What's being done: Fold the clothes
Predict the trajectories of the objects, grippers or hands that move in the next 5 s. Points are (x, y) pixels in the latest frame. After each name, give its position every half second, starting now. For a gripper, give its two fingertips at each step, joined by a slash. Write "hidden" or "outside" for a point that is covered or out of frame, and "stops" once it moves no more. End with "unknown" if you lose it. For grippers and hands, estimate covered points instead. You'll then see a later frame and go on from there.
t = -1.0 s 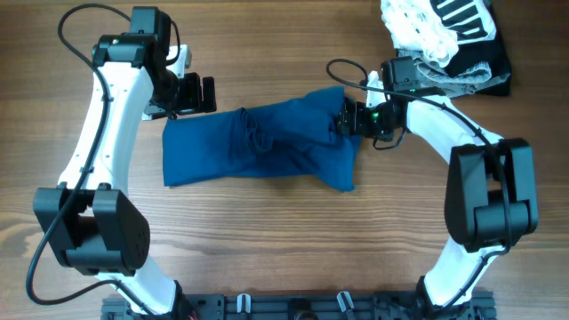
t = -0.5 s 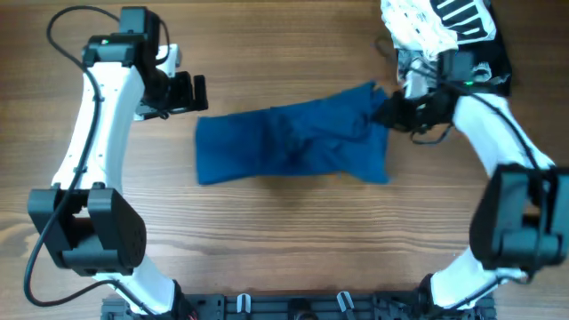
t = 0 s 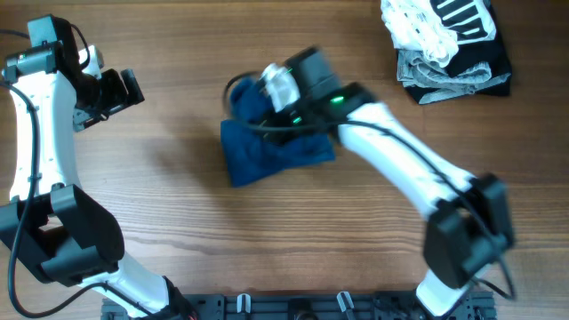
blue shirt: (271, 140) (276, 148) (269, 137) (284, 130) (313, 77) (342, 24) (388, 7) (424, 18) (429, 25) stops
robot's left gripper: (102, 117)/(143, 98) (101, 113)/(142, 95) (101, 113)/(142, 95) (95, 105)/(135, 85) (90, 107)/(129, 86) (89, 106)/(129, 85) (89, 104)/(128, 84) (87, 99)/(126, 79) stops
robot's right gripper: (254, 133)/(266, 127) (306, 142)/(333, 137) (313, 129)/(316, 129) (276, 119)/(309, 101) (258, 168)/(281, 136) (305, 84)/(308, 82) outside (404, 4)/outside outside outside outside

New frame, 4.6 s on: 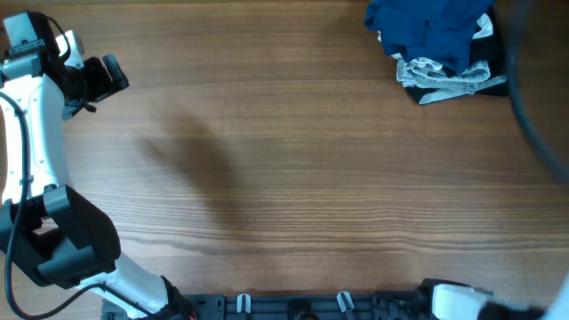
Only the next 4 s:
robot's left gripper: (87, 100)/(127, 79) (87, 100)/(127, 79) (87, 100)/(127, 80) (87, 100)/(127, 79) (87, 100)/(127, 79) (68, 84)/(127, 73) (122, 164)/(170, 159) (130, 173)/(175, 167) (130, 173)/(175, 167)
robot's right gripper: outside (536, 35)/outside (405, 149)/(460, 132) (389, 173)/(436, 158) stops

